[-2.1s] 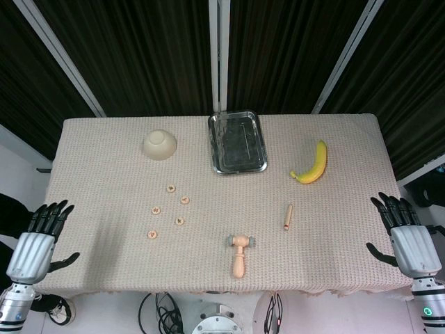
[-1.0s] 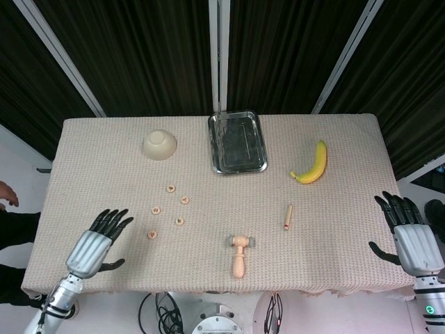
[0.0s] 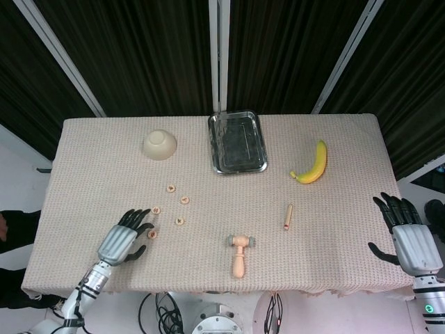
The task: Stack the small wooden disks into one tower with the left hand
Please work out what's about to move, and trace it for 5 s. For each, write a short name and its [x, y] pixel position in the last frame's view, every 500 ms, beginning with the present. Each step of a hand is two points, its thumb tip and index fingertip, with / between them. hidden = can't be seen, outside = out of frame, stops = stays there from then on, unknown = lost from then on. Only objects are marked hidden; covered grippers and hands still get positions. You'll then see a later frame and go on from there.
wooden disk with red character: [152, 235] [152, 235] [151, 238] [152, 231] [154, 218] [157, 212] [157, 210] [157, 210] [157, 210] hidden hidden
left robot hand: [145, 246]/[154, 226] [148, 243]/[155, 229] [149, 243]/[154, 232] [150, 236]/[154, 226] [153, 223]/[157, 213] [156, 216]/[159, 207] [154, 215]/[159, 204] [156, 214]/[162, 200] [162, 221]/[168, 207] [173, 230]/[180, 216] [176, 228]/[182, 216]

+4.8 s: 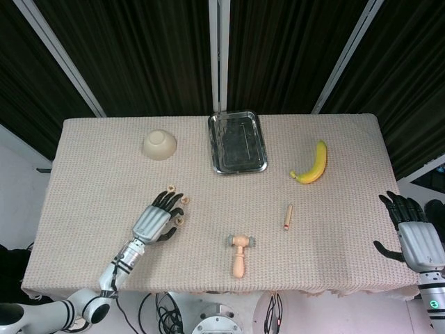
wooden disk with dark character: [179, 221] [179, 223] [176, 221] [159, 213] [157, 210] [157, 209] [157, 209] [157, 209] [157, 209] hidden hidden
left robot hand: [175, 228]/[183, 214] [176, 228]/[182, 218] [174, 225]/[178, 216] [157, 217]/[161, 208] [156, 215]/[160, 205] [156, 214]/[160, 205] [154, 213]/[160, 198] [164, 217]/[171, 196] [184, 215]/[193, 194] [187, 209]/[195, 191] [182, 204]/[187, 192]

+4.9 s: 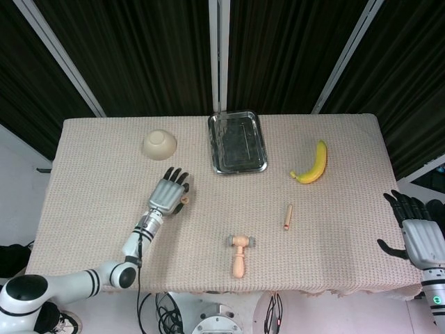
wooden disk with red character: [185, 200] [185, 200] [185, 198] [161, 200] [158, 204] [155, 207] stops
left robot hand: [182, 204]/[187, 191] [184, 204]/[188, 196] [185, 202]/[188, 193] [161, 205]/[163, 195] [157, 208]/[159, 199] [154, 212]/[156, 202] [153, 212]/[156, 202] [154, 212]/[157, 202] [154, 213]/[158, 200] [155, 216]/[162, 200] [154, 217]/[162, 202]

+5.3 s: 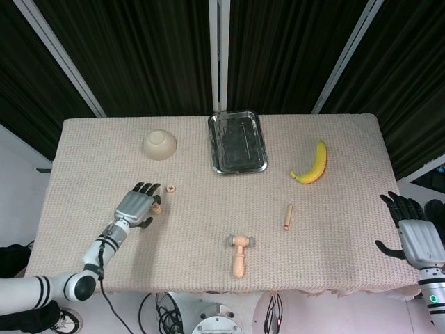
left robot hand: [152, 218]/[159, 203] [151, 218]/[159, 204] [155, 221]/[163, 207] [155, 223]/[163, 210] [157, 222]/[165, 209] [165, 217]/[173, 201] [167, 209]/[176, 188] [165, 203]/[174, 178] [169, 199]/[176, 175] [173, 196]/[177, 177] [171, 195]/[173, 181]

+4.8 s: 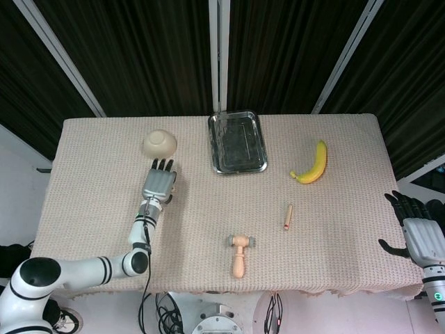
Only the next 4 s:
wooden disk with dark character: [171, 189] [171, 189] [171, 191] [172, 191] [154, 209] stops
left robot hand: [171, 196]/[175, 179] [170, 195]/[172, 183] [171, 195]/[172, 185] [172, 196]/[173, 186] [153, 214]/[155, 204] [152, 213]/[154, 203] [150, 213]/[153, 202] [144, 213]/[150, 193] [137, 214]/[146, 181]

